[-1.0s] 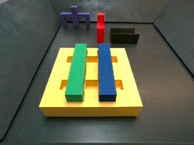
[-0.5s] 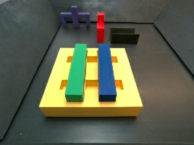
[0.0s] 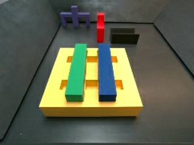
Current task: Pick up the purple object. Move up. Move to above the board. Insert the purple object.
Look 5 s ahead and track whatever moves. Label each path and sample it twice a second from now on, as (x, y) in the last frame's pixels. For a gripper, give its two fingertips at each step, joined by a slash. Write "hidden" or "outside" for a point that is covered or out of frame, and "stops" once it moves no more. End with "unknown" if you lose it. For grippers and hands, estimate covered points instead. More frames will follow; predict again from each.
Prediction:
purple three-legged block: (75, 17) (75, 17) (75, 17) (75, 17) (75, 17) (73, 16) (73, 16) (73, 15) (73, 10) (73, 3) hidden
robot gripper: outside outside (65, 8)/(82, 9) (65, 11)/(81, 12) (66, 12)/(80, 13) (69, 11)/(77, 12) (69, 11)/(76, 12) (69, 10)/(76, 11) (69, 5)/(77, 5) outside outside

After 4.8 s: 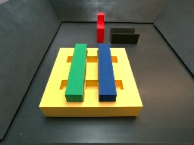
purple three-legged block: hidden hidden hidden hidden (104, 0) (106, 32) (98, 54) (95, 60) (92, 64) (91, 68) (92, 71)
robot gripper: outside outside outside outside outside (95, 31)/(119, 32) (87, 45)/(110, 46) (84, 53)/(105, 53) (82, 57)/(103, 57) (81, 61)/(101, 61) (84, 65)/(103, 65)

